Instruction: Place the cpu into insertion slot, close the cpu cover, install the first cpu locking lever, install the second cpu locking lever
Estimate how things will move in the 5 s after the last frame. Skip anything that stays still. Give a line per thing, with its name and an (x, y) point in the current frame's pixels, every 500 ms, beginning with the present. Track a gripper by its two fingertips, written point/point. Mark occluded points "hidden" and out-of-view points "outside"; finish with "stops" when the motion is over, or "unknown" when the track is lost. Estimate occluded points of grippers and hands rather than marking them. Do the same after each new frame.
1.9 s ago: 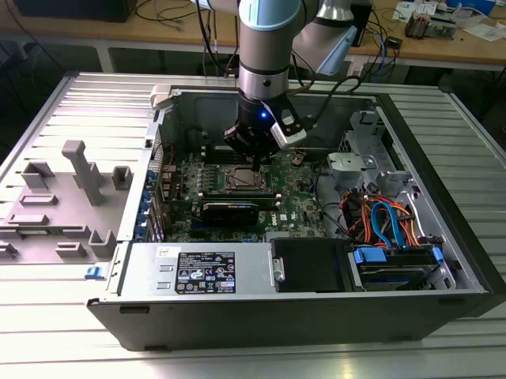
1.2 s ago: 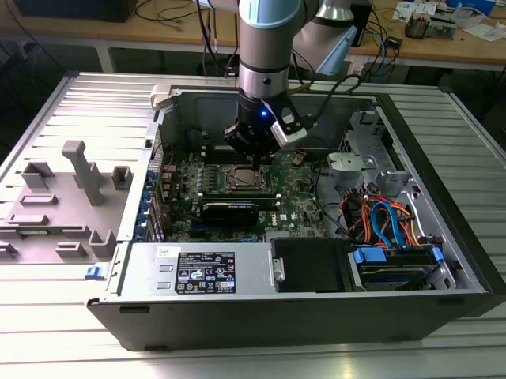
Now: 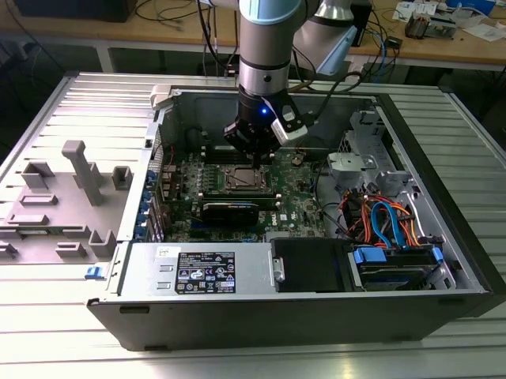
gripper: (255, 165)/(255, 165) (255, 165)/(255, 165) (255, 165)/(255, 165) (255, 167)/(255, 167) (256, 166)/(255, 166) (256, 171)/(256, 171) (256, 172)/(256, 172) (257, 177)/(256, 177) (257, 178)/(256, 178) (257, 178)/(256, 178) (256, 182)/(256, 182)

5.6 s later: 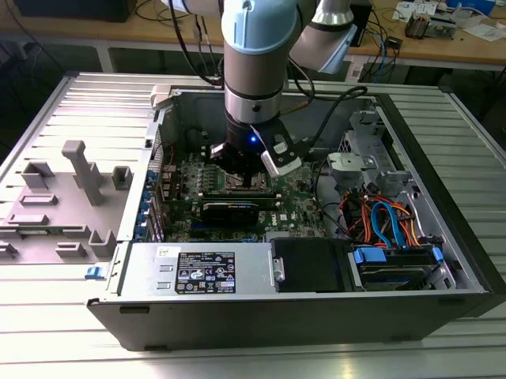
metal cpu locking lever: (254, 181) (253, 181) (252, 182) (252, 182) (251, 182) (250, 183) (249, 184) (247, 185) (246, 186) stops
gripper: (247, 182)/(247, 182) (244, 183)/(244, 183) (244, 182)/(244, 182) (244, 182)/(244, 182) (244, 182)/(244, 182) (242, 181)/(241, 181) (240, 182)/(240, 182) (239, 183)/(239, 183) (237, 185)/(237, 185) stops

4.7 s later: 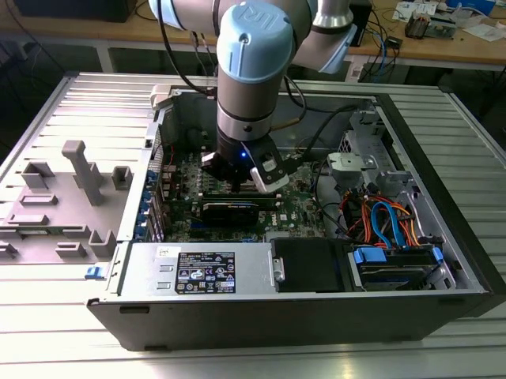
gripper: (236, 187)/(235, 187) (233, 188)/(233, 188) (230, 189)/(229, 189) (226, 189)/(225, 189) (225, 189)/(225, 189) (225, 189)/(225, 189) (225, 189)/(225, 189) (224, 190)/(224, 190) stops

